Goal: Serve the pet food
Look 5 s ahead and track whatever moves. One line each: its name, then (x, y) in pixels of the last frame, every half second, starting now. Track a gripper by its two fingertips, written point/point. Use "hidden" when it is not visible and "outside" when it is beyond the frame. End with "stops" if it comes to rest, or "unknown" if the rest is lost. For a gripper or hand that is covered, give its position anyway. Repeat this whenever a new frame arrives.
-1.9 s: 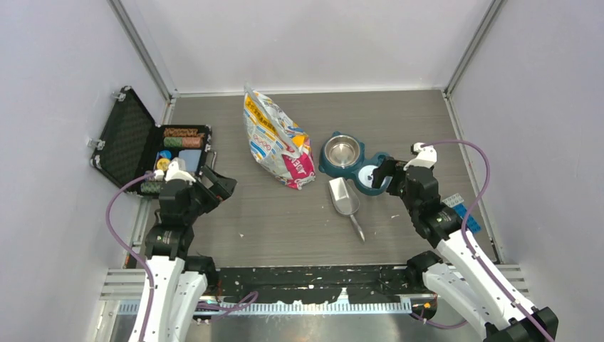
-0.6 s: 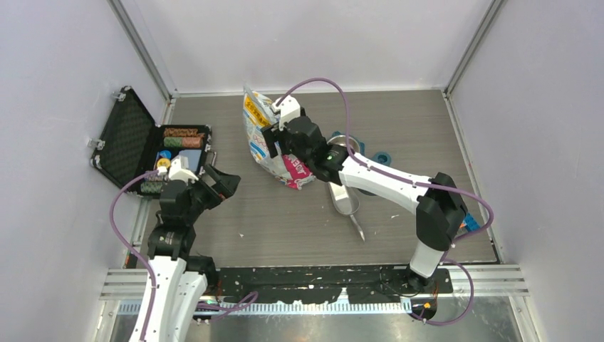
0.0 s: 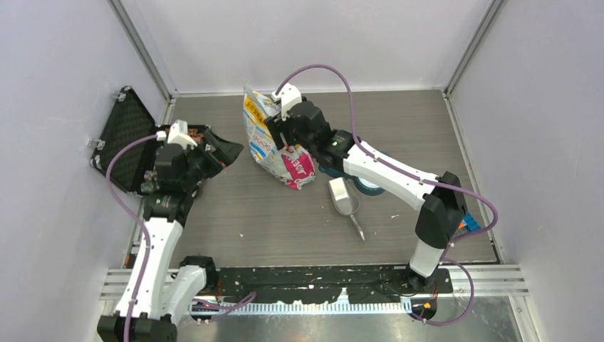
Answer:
robot's left gripper: (223, 159)/(242, 146) (241, 135)/(260, 122) (247, 134)/(266, 122) (252, 137)/(270, 125) (253, 137)/(271, 125) (253, 136)/(271, 125) (243, 137)/(261, 126) (247, 139)/(264, 128) (248, 140)/(265, 128) (252, 139)/(268, 127) (248, 136)/(264, 124)
robot's right gripper: (274, 132)/(295, 119) (279, 119)/(299, 107) (278, 124)/(296, 113) (275, 128)/(285, 120) (274, 132)/(280, 127) (283, 143)/(286, 141) (278, 134)/(284, 130) (272, 127)/(281, 122) (270, 128)/(276, 124) stops

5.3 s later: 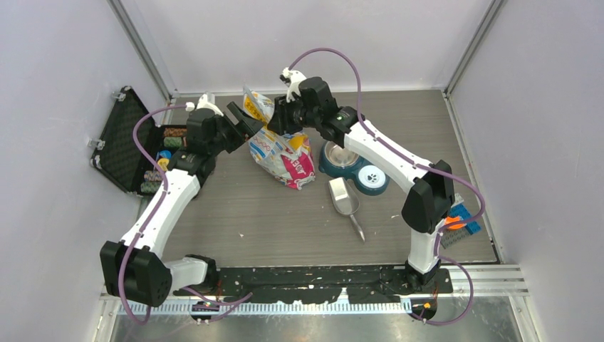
robot's left gripper: (247, 136)/(263, 123) (247, 136)/(263, 124) (248, 137)/(263, 124) (252, 137)/(267, 125) (260, 134)/(271, 124) (265, 131)/(271, 126) (270, 129)/(271, 129) (264, 145)/(264, 145) (254, 141)/(272, 131) (262, 136)/(277, 127) (262, 134)/(277, 124)
robot's right gripper: (269, 127)/(276, 125) (272, 125)/(279, 124) (273, 125)/(278, 124) (274, 129)/(274, 129) (274, 129)/(274, 129) (274, 129)/(274, 129) (277, 129)/(277, 129) (289, 123)/(289, 123) (287, 121)/(287, 121) stops

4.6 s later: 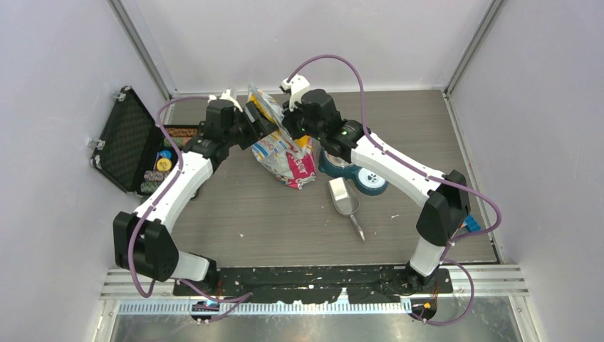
colorful pet food bag: (281, 142) (281, 142) (281, 142) (281, 142) (280, 142) (280, 143) (280, 153) (277, 168) (275, 176) stops
robot's left gripper: (263, 137)/(277, 127) (261, 130)/(275, 120) (265, 129)/(278, 120) (273, 123)/(278, 120) (275, 122)/(276, 122) (271, 124)/(272, 124) (259, 139)/(260, 138) (239, 160)/(239, 160) (241, 168)/(241, 168) (239, 171)/(242, 171) (229, 166)/(255, 161)
robot's right gripper: (284, 123)/(284, 123) (284, 123)/(284, 123) (283, 123)/(283, 123) (284, 124)/(284, 124) (279, 132)/(287, 127) (273, 132)/(280, 127) (288, 130)/(288, 129) (300, 143)/(300, 143) (302, 143)/(302, 143) (297, 150)/(298, 149) (279, 155)/(300, 138)

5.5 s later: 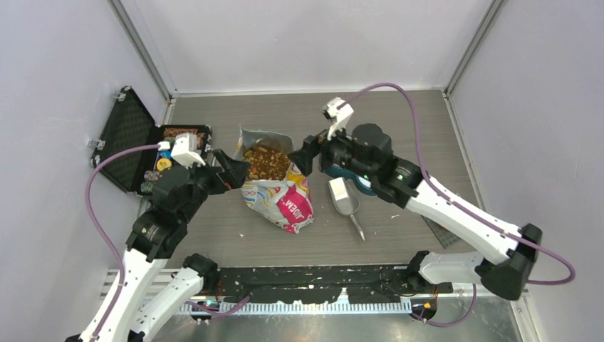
metal scoop: (345, 203) (345, 203) (345, 202) (346, 191) (343, 165) (322, 171) (315, 179) (311, 179) (304, 177) (300, 174) (300, 173)
robot's left gripper: (222, 167)/(248, 162) (200, 196)/(223, 183) (206, 222)/(229, 209) (211, 216)/(233, 206) (242, 169)/(260, 170) (281, 148)/(299, 156) (282, 161)/(298, 168) (295, 169)/(295, 169) (288, 168)/(289, 168) (281, 165)/(281, 165) (282, 163)/(282, 163)
robot's right gripper: (291, 154)/(313, 139) (339, 188)/(364, 184) (350, 233)/(371, 231) (350, 230)/(355, 229) (351, 195)/(356, 192) (343, 201)/(346, 196) (338, 203)/(341, 196) (340, 193)/(343, 186) (335, 183)/(354, 162) (337, 180)/(349, 172) (331, 178)/(333, 175)

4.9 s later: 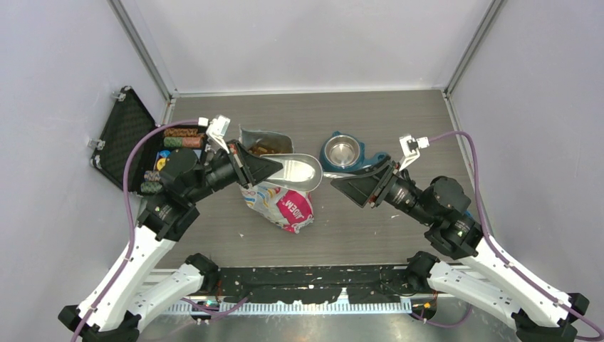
colorful pet food bag: (275, 180) (275, 180) (275, 180) (275, 180) (275, 180) (275, 180) (275, 180) (275, 174) (274, 151) (274, 155) (275, 162)
metal scoop: (299, 173) (300, 173) (302, 172) (305, 173) (329, 151) (340, 151) (346, 152) (351, 148) (352, 149) (329, 152) (302, 166)
robot's left gripper: (281, 164)/(282, 164) (283, 163)/(283, 163) (285, 159)/(286, 159) (279, 155)/(294, 160) (225, 119)/(258, 130) (258, 121)/(270, 153) (287, 136)/(287, 158) (280, 124)/(280, 125) (256, 107)/(257, 107) (265, 115)/(265, 116) (271, 129)/(272, 129)
robot's right gripper: (331, 179)/(335, 174) (331, 177)/(333, 175) (330, 179)/(331, 177) (331, 184)/(333, 181) (354, 165)/(358, 163) (360, 167)/(365, 166) (368, 166)/(373, 165) (374, 165)/(380, 164) (372, 164)/(377, 163) (346, 162)/(352, 159) (319, 168)/(325, 165)

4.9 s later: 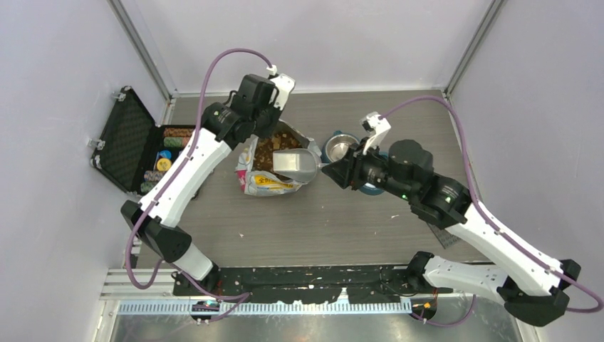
colorful pet food bag: (276, 161) (275, 166) (275, 169) (274, 169) (269, 170) (268, 172) stops
metal scoop: (302, 165) (300, 168) (294, 172) (290, 171) (282, 169) (281, 172) (283, 168) (288, 173) (286, 171) (289, 172) (292, 169)
robot's left gripper: (270, 126)/(271, 126) (276, 138)/(276, 138) (280, 141)/(280, 141) (279, 142)/(280, 142) (277, 145)/(278, 145) (278, 145)/(278, 145) (272, 140)/(273, 141) (273, 146)/(273, 146) stops
robot's right gripper: (324, 168)/(329, 166) (307, 168)/(314, 166) (300, 176)/(307, 174) (288, 172)/(294, 171) (277, 171)/(282, 172) (285, 178)/(290, 178) (298, 168)/(302, 169) (310, 177)/(314, 178) (304, 171)/(308, 172) (309, 177)/(312, 179) (313, 175)/(315, 177)

